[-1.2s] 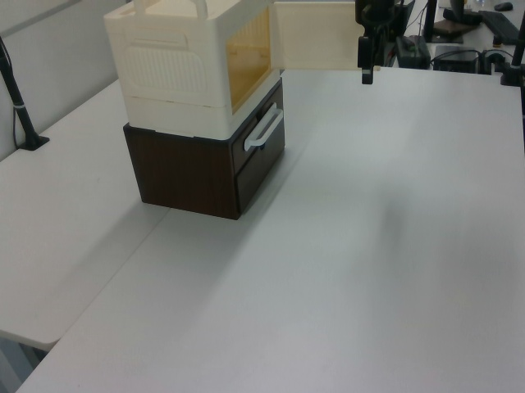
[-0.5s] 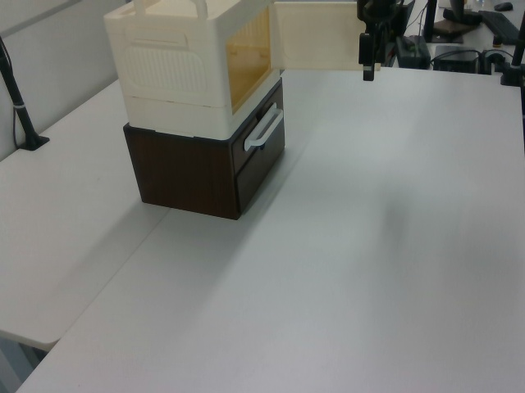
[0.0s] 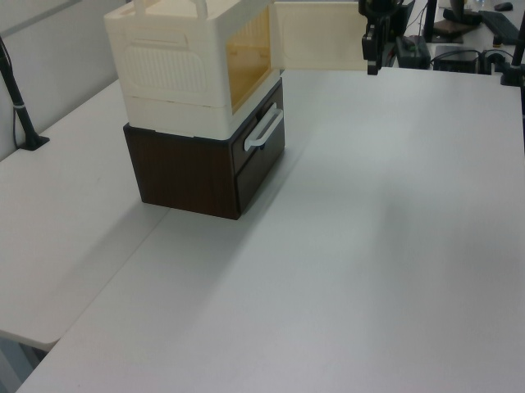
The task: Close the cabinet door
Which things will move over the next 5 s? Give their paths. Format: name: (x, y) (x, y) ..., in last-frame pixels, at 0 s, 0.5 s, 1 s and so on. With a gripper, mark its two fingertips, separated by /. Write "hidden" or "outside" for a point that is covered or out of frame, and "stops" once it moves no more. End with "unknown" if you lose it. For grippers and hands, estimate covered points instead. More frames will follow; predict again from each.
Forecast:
cream cabinet door with orange handle: (328, 36) (328, 36) (328, 36) (328, 36) (328, 36) (327, 39) (289, 49) (252, 59) stops
gripper: (376, 67)/(373, 73) (373, 39)/(373, 39) outside outside outside (353, 12)/(353, 12) (307, 22)/(306, 22) (273, 28)/(272, 28) (270, 27)/(270, 27) (260, 26)/(260, 27) (260, 28)/(259, 28)

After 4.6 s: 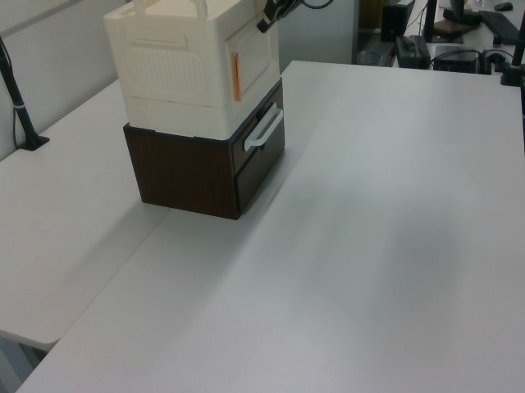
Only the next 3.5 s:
gripper: (260, 28)/(260, 28) (260, 27)/(259, 27) (257, 23)/(257, 23) (264, 31)/(264, 31) (320, 58)/(320, 58) (362, 70)/(362, 70) (390, 49)/(389, 51) (395, 39)/(389, 53)

